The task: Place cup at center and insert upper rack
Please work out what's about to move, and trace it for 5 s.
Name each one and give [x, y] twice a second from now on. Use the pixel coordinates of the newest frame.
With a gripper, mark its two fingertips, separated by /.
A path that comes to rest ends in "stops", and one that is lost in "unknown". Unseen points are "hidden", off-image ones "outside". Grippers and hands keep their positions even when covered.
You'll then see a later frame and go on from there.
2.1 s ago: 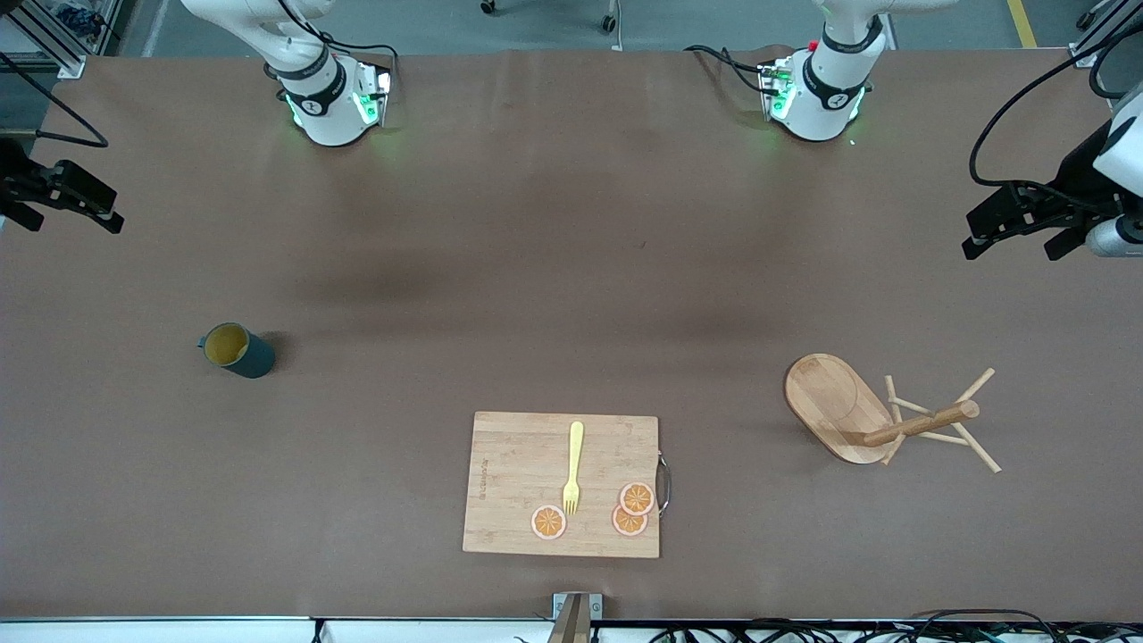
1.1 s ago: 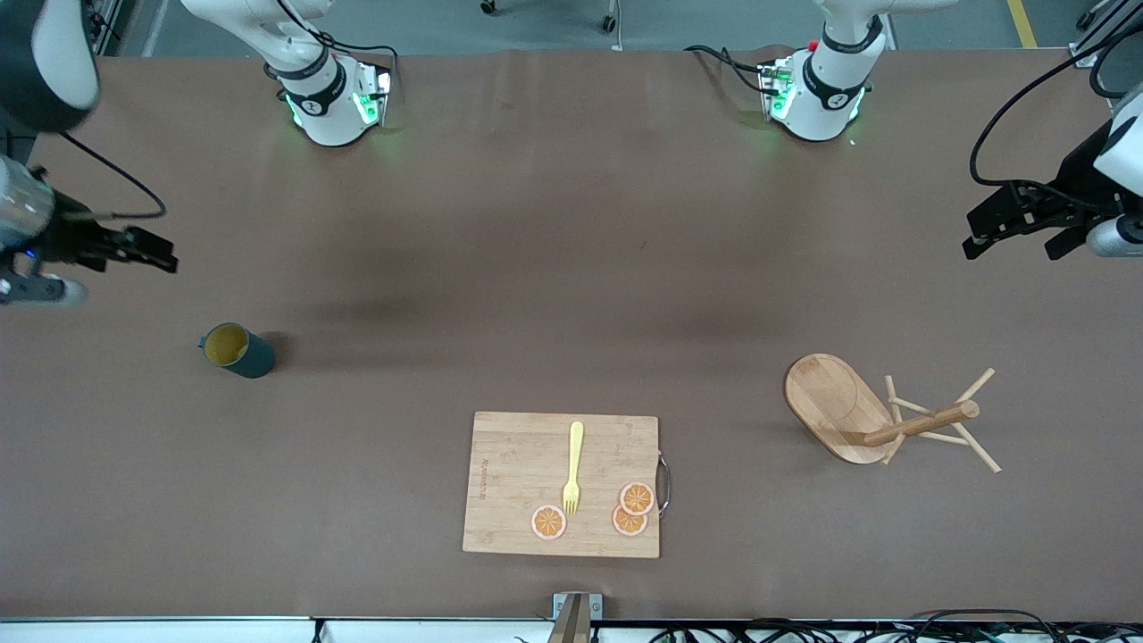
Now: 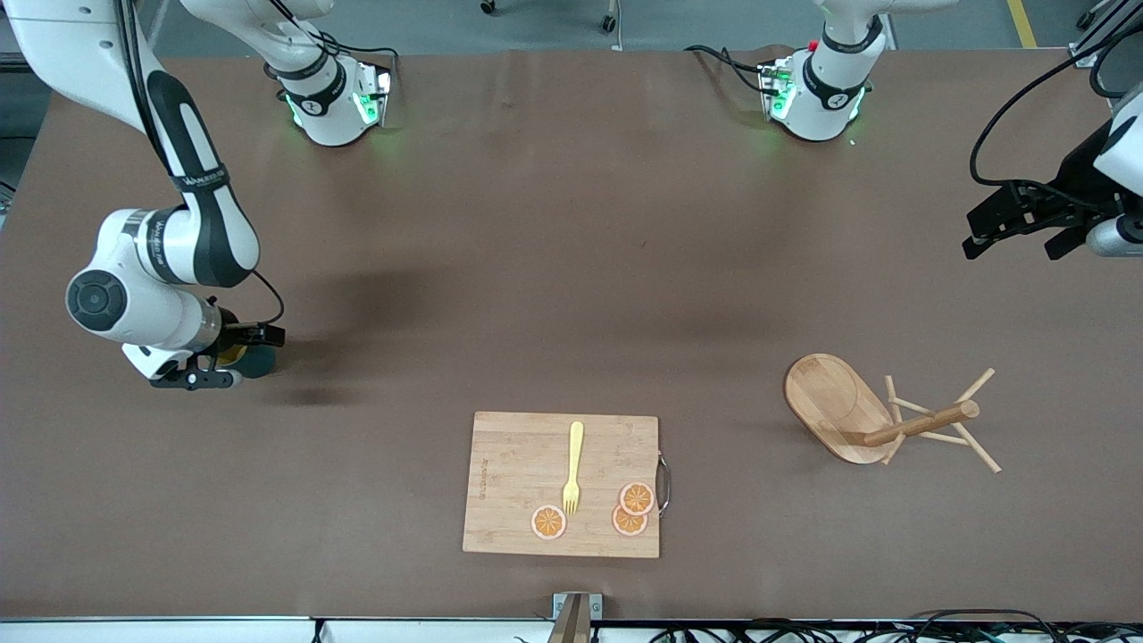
dark teal cup: [238, 350] [238, 350] hidden hidden hidden hidden [618, 268] stops
robot's left gripper: [969, 253]/[1044, 254] [969, 253]/[1044, 254] [969, 253]/[1044, 254] [969, 253]/[1045, 254] [969, 253]/[1045, 254] [969, 253]/[1044, 254] [970, 257]/[1045, 257] [932, 265]/[1006, 267] [837, 236]/[909, 238] [722, 184]/[792, 186] [589, 143]/[654, 142]
robot's right gripper: [228, 341]/[277, 341] [240, 347]/[271, 347] [255, 348]/[257, 348] [316, 358]/[318, 357] [497, 322]/[499, 322] [601, 276]/[603, 275] [634, 260]/[636, 260] [637, 253]/[659, 253] [582, 261]/[636, 269] [331, 311]/[397, 324] [140, 334]/[210, 342]

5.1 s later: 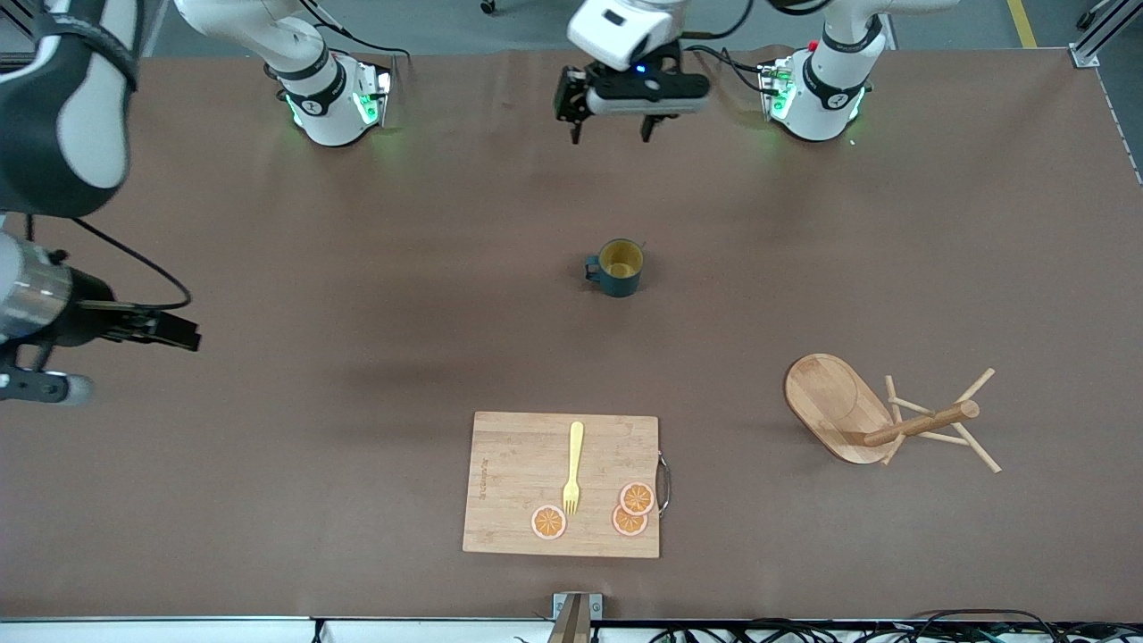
robot's left gripper: [575, 138]/[639, 137] [542, 145]/[598, 141] [533, 182]/[583, 175] [542, 204]/[590, 198] [554, 223]/[599, 215] [551, 237]/[594, 230] [552, 253]/[596, 246] [548, 265]/[591, 260] [551, 276]/[593, 270] [559, 283]/[590, 279] [572, 285]/[578, 284]
robot's right gripper: [122, 334]/[191, 342] [88, 321]/[158, 328] [35, 307]/[109, 312] [21, 302]/[95, 305] [33, 270]/[106, 271] [40, 255]/[114, 256] stops

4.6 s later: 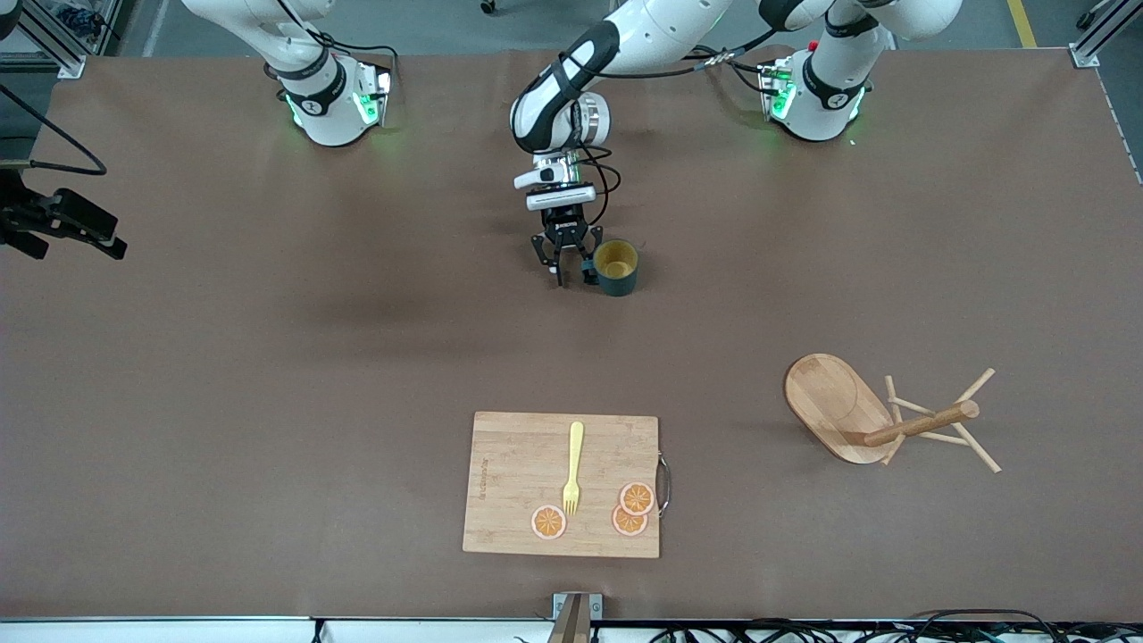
dark teal cup: [614, 268] [603, 270] [595, 267] [590, 270] [610, 293] [669, 323] [727, 353] [787, 376] [833, 391] [844, 391] [852, 385]
robot's left gripper: [561, 284]/[588, 280] [573, 285]/[577, 285] [564, 288]/[566, 288] [548, 283]/[551, 282] [553, 313]/[555, 312] [600, 346]/[602, 345] [702, 389]/[703, 386] [783, 418]/[782, 415] [850, 440]/[848, 437] [843, 440]/[841, 437] [855, 427]/[854, 424]

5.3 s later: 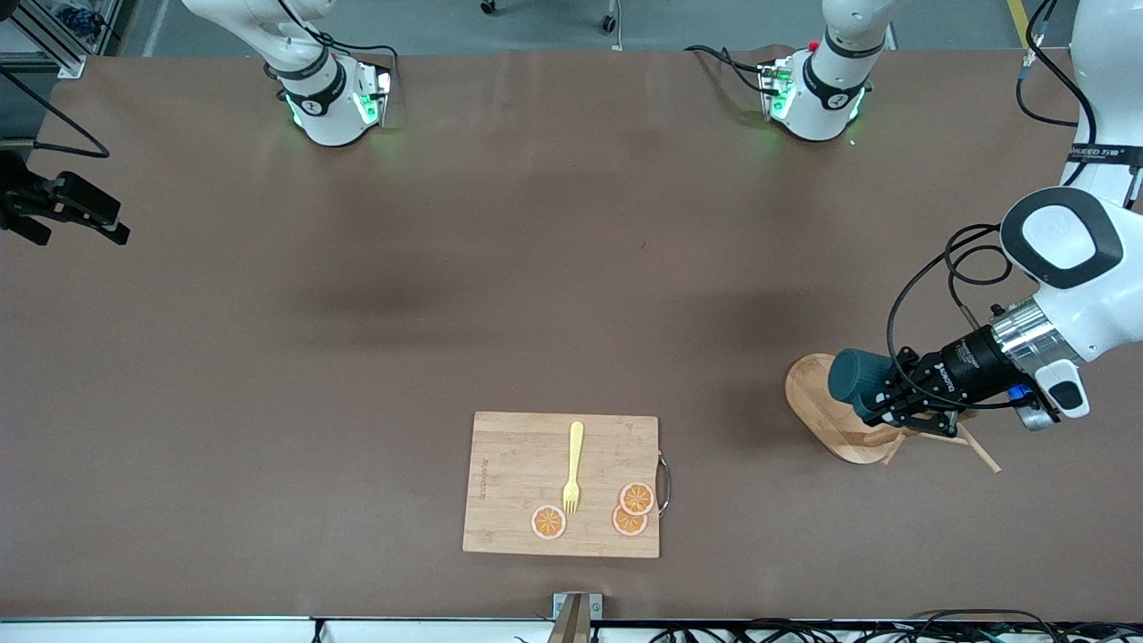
dark teal cup: [868, 380] [881, 384] [885, 388] [889, 392] [889, 397] [889, 402] stops
robot's left gripper: [868, 423]/[866, 420] [881, 425]/[879, 422] [886, 429]/[885, 426] [891, 431]/[890, 428] [913, 450]/[900, 421] [958, 459]/[930, 406] [966, 374]/[988, 346] [984, 292]/[1042, 284] [969, 276]/[1035, 273] [993, 273]/[1062, 271] [996, 272]/[1066, 271]

